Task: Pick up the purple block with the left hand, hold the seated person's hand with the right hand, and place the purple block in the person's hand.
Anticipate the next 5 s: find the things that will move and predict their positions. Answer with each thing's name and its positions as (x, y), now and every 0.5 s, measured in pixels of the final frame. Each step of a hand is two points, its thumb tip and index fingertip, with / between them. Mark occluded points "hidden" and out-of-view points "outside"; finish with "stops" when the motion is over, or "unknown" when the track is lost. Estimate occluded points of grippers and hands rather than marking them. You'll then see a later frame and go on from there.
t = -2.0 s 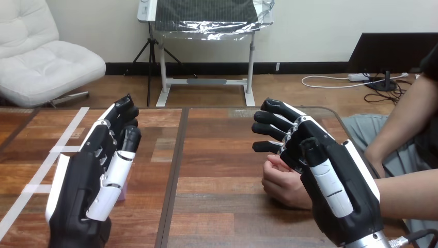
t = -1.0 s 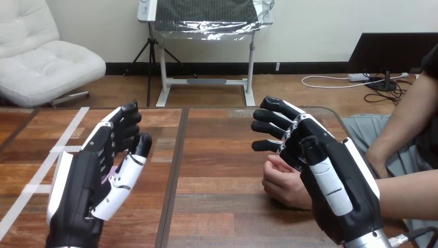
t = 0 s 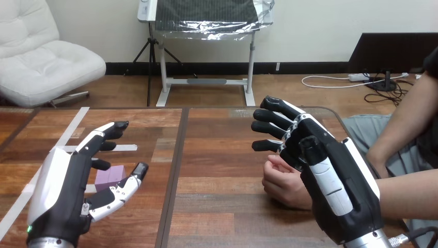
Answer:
left robot hand: (144, 164)/(127, 123) (142, 169)/(125, 127) (135, 172)/(117, 132) (128, 174)/(111, 136) (127, 176)/(110, 139) (126, 178)/(109, 142) (128, 182)/(113, 144) (129, 185)/(116, 146) (129, 188)/(116, 148) (128, 191)/(118, 149) (130, 192)/(122, 149)

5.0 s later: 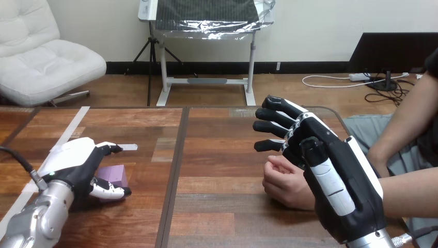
purple block: (112, 183) (112, 183) (112, 183) (112, 183) (112, 183) (111, 185) (111, 187) (112, 186) (114, 183) (120, 175) (127, 163)
left robot hand: (130, 192)/(122, 149) (129, 195)/(123, 153) (124, 201)/(120, 159) (124, 202)/(122, 163) (124, 203)/(122, 166) (122, 204)/(117, 168) (122, 204)/(116, 170) (122, 203)/(116, 169) (124, 199)/(117, 166) (132, 192)/(124, 156) (142, 183)/(133, 145)
right robot hand: (309, 139)/(264, 102) (309, 139)/(264, 102) (309, 139)/(264, 102) (309, 139)/(264, 102) (309, 139)/(264, 102) (309, 139)/(264, 102) (309, 139)/(264, 102) (306, 140)/(264, 102) (298, 143)/(264, 105) (294, 145)/(276, 105) (298, 149)/(291, 103)

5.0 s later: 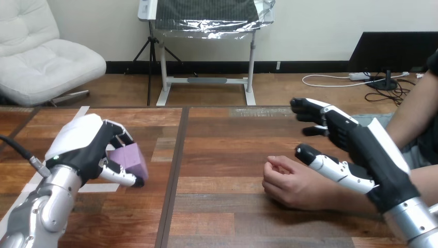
purple block: (127, 163) (132, 152) (136, 138) (139, 127) (141, 129) (141, 132) (143, 132) (145, 132) stops
left robot hand: (142, 183)/(133, 145) (148, 172)/(138, 133) (151, 161)/(141, 118) (155, 151)/(144, 107) (158, 153)/(145, 109) (158, 156)/(146, 111) (160, 156)/(148, 111) (162, 156)/(149, 110) stops
right robot hand: (298, 149)/(291, 103) (307, 162)/(304, 108) (315, 174)/(313, 117) (324, 189)/(321, 128) (331, 211)/(321, 146) (338, 222)/(320, 153) (343, 229)/(321, 161) (344, 232)/(320, 168) (345, 230)/(322, 171) (345, 227)/(324, 174) (342, 223)/(327, 176)

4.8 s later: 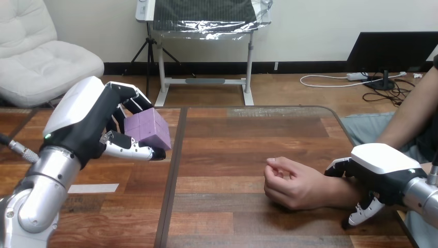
purple block: (147, 130) (146, 129) (146, 131) (146, 131) (146, 131) (146, 131) (149, 133) (153, 137) (159, 136) (167, 132) (172, 132)
left robot hand: (165, 154)/(153, 109) (164, 154)/(151, 108) (163, 156)/(151, 110) (163, 156)/(151, 110) (163, 156)/(151, 110) (163, 156)/(151, 110) (166, 157)/(153, 112) (170, 159)/(156, 117) (176, 158)/(160, 118) (183, 151)/(167, 114) (188, 149)/(171, 114)
right robot hand: (344, 225)/(326, 176) (340, 220)/(328, 177) (339, 216)/(332, 177) (336, 212)/(333, 176) (336, 213)/(334, 175) (338, 215)/(335, 174) (338, 211)/(337, 170) (336, 202)/(336, 162) (333, 196)/(333, 156) (329, 191)/(329, 151) (320, 188)/(321, 148)
human hand: (268, 160)/(281, 174) (267, 158)/(279, 171) (267, 157)/(276, 169) (266, 155)/(274, 167) (266, 156)/(271, 166) (266, 156)/(265, 166) (267, 150)/(250, 167) (268, 138)/(242, 167) (267, 130)/(235, 169) (262, 124)/(230, 168) (253, 121)/(219, 171)

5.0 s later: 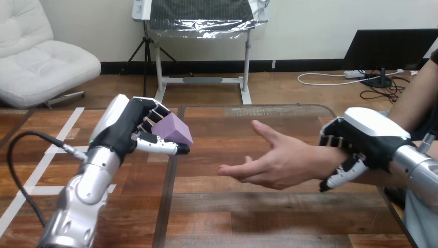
purple block: (172, 132) (179, 134) (192, 135) (204, 132) (215, 129) (219, 131) (221, 131) (224, 127) (226, 122) stops
left robot hand: (188, 149)/(171, 114) (195, 151)/(178, 117) (207, 151)/(192, 118) (218, 146)/(205, 114) (227, 143)/(217, 111) (232, 145)/(223, 113) (235, 144)/(226, 113) (237, 140)/(227, 110) (240, 137)/(229, 106) (240, 133)/(224, 107) (235, 122)/(218, 109)
right robot hand: (320, 188)/(321, 148) (307, 184)/(305, 145) (294, 179)/(292, 139) (291, 176)/(289, 136) (289, 174)/(287, 134) (291, 176)/(289, 137) (293, 177)/(291, 137) (291, 176)/(291, 136) (289, 176)/(291, 135) (286, 174)/(290, 133) (285, 172)/(289, 132)
human hand: (253, 121)/(219, 171) (237, 119)/(203, 172) (223, 110)/(188, 165) (219, 110)/(193, 154) (216, 109)/(198, 146) (220, 112)/(202, 147) (224, 112)/(205, 148) (227, 107)/(207, 145) (230, 103)/(209, 143) (230, 100)/(208, 140) (229, 99)/(207, 136)

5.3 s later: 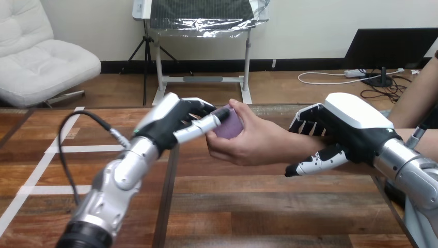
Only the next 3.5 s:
purple block: (226, 123) (226, 126) (226, 130) (227, 134) (228, 137) (229, 140) (231, 143) (233, 144)
left robot hand: (228, 111)/(218, 110) (211, 106)/(202, 106) (199, 109)/(192, 109) (185, 114)/(183, 114) (163, 116)/(171, 118) (140, 118)/(159, 122) (114, 119)/(144, 121) (86, 119)/(125, 115)
right robot hand: (285, 173)/(289, 132) (287, 175)/(288, 134) (286, 174)/(287, 136) (287, 169)/(286, 133) (292, 155)/(286, 122) (297, 142)/(287, 111) (308, 130)/(288, 98) (322, 120)/(290, 84)
human hand: (231, 100)/(207, 132) (231, 105)/(207, 127) (231, 109)/(208, 131) (232, 113)/(209, 136) (233, 116)/(210, 140) (234, 119)/(212, 144) (236, 121)/(214, 146) (239, 123)/(217, 147)

